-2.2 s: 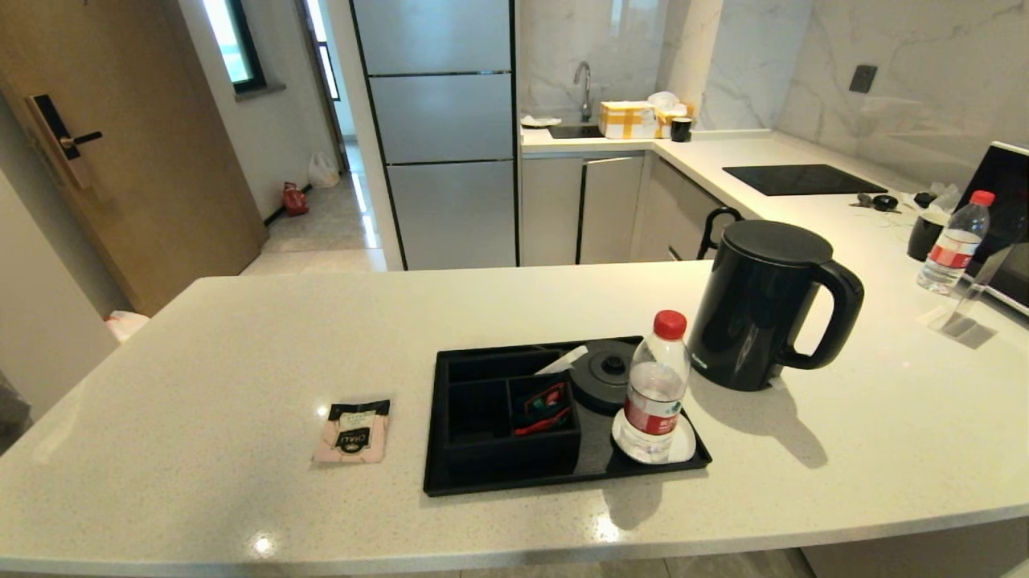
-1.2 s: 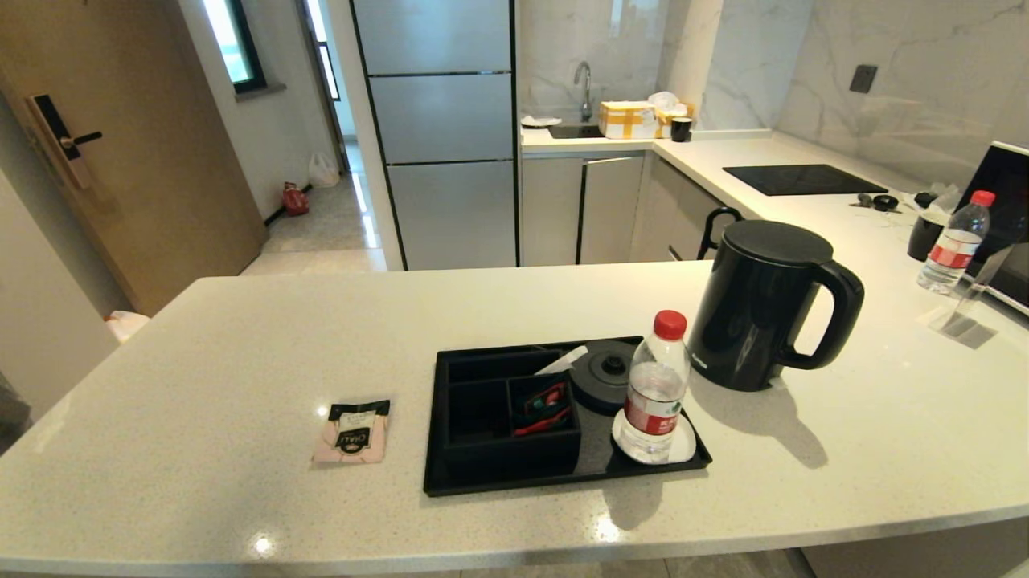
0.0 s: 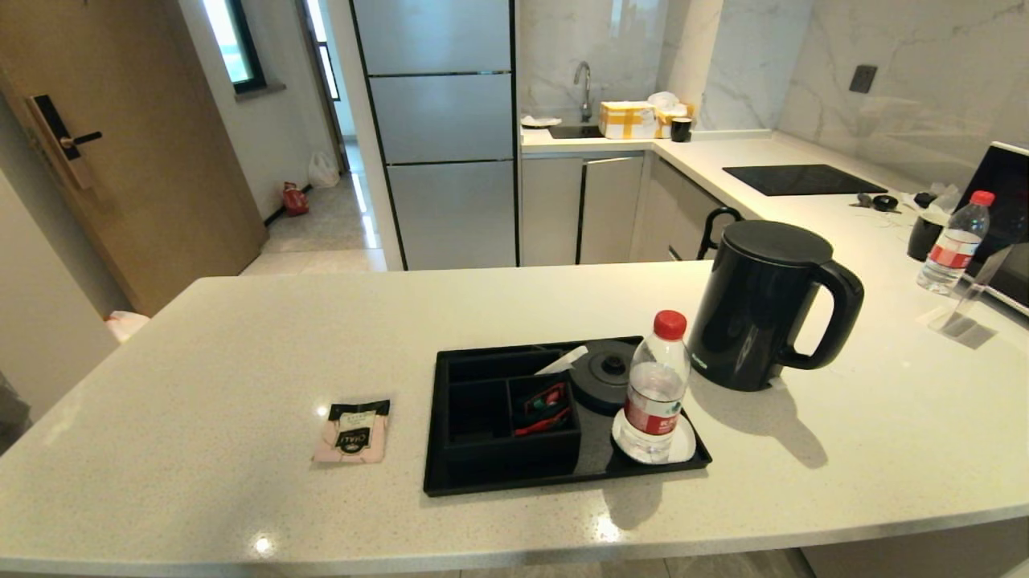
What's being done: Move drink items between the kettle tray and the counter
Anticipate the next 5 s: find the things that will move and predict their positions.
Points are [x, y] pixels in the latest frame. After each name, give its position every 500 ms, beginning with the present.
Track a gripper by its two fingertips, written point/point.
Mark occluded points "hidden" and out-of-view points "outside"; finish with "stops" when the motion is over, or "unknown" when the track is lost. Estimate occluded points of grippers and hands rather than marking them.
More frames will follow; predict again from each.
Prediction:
robot's left gripper: outside outside [49, 533]/[54, 534] [270, 480]/[291, 481] [316, 446]/[374, 428] [296, 447]/[369, 417] [305, 460]/[382, 426] [311, 468]/[387, 428] [320, 461]/[392, 418] [315, 455]/[385, 413] [313, 455]/[377, 419]

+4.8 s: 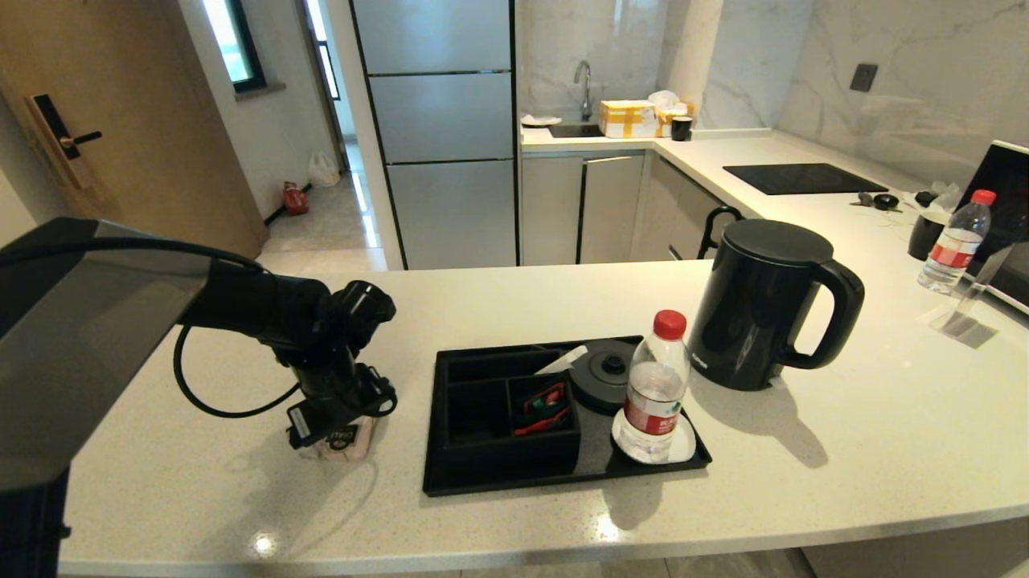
pink and black tea packet: [339, 430] [340, 424] [341, 418] [360, 387] [401, 364] [443, 398] [471, 423] [474, 417] [476, 414] stops
robot's left gripper: [310, 455]/[380, 416] [326, 447]/[363, 426] [342, 439]/[346, 438] [367, 403]/[371, 401] [396, 364]/[399, 362] [459, 406]/[463, 406] [480, 434]/[484, 434] [483, 426]/[486, 425] [464, 429]/[503, 422] [462, 415]/[508, 406] [460, 423]/[508, 415]

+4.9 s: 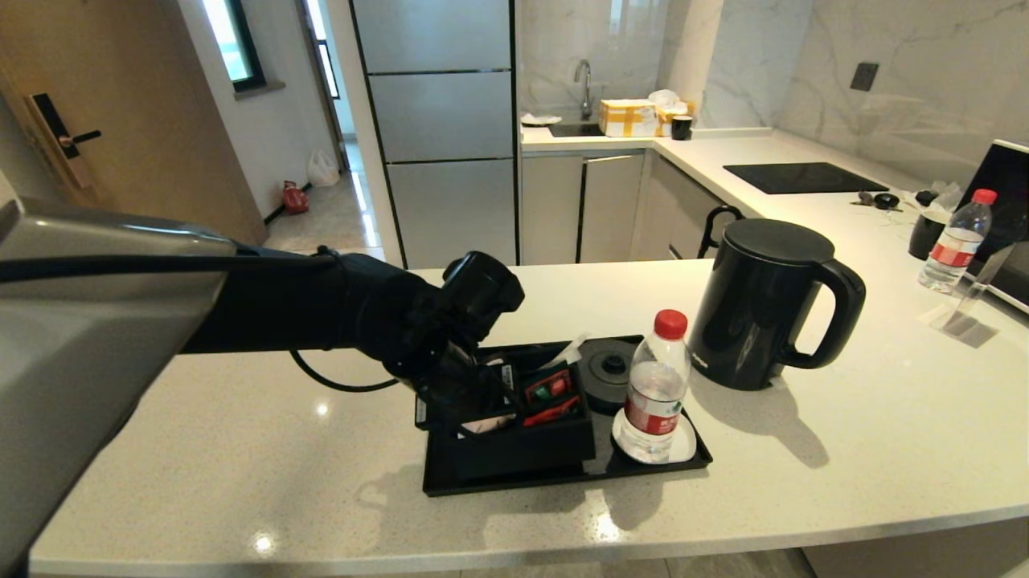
robot's left gripper: [460, 420]/[508, 412] [458, 430]/[505, 424] [454, 433]/[501, 428] [452, 429]/[499, 424] [467, 424]/[470, 423] [466, 421]/[469, 421] [465, 410]/[469, 409] [450, 410]/[466, 409] [432, 413]/[490, 408] [431, 413]/[505, 408] [429, 403]/[513, 398]

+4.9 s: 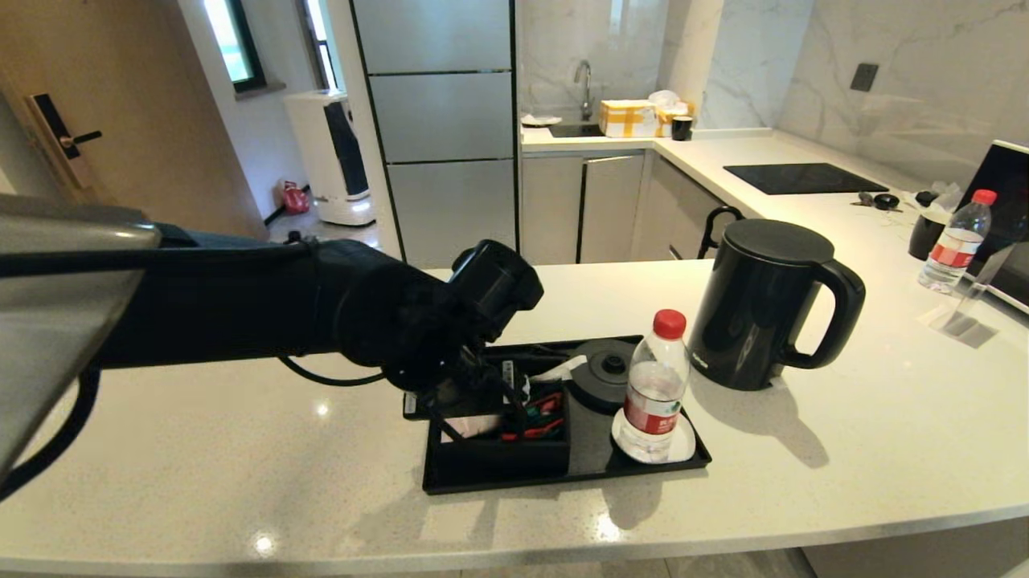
robot's left gripper: [432, 406]/[513, 402] [404, 384]/[493, 373] [387, 371]/[434, 362] [203, 365]/[208, 363] outside outside outside outside stops

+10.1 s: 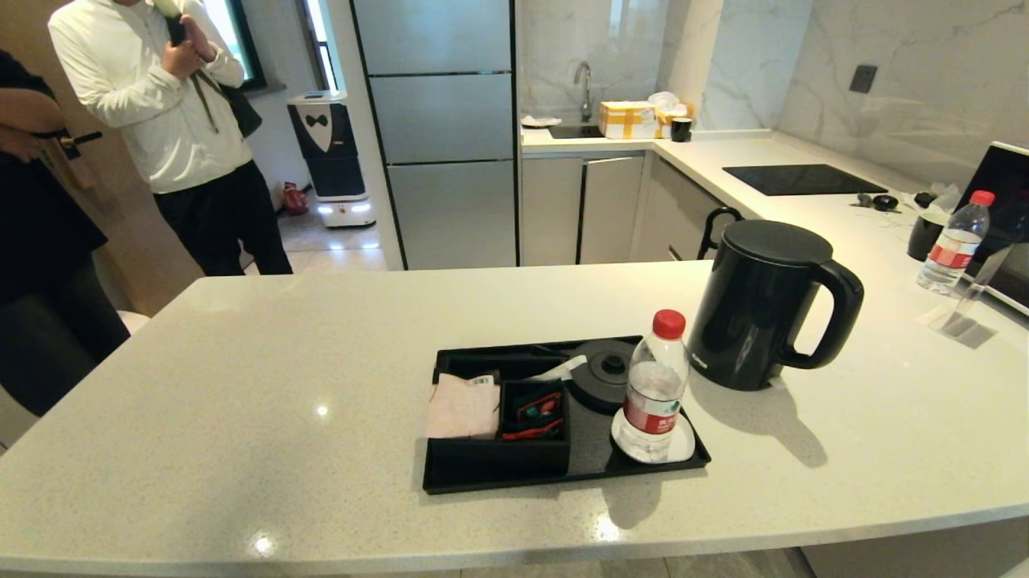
robot's right gripper: outside [1010, 527]/[1012, 527] [879, 433]/[881, 433] [806, 341]/[808, 341] [828, 344]/[830, 344] [828, 345]/[831, 345] [794, 342]/[858, 347] [795, 336]/[884, 345] [796, 335]/[891, 347] [809, 331]/[905, 346] [808, 330]/[902, 346]

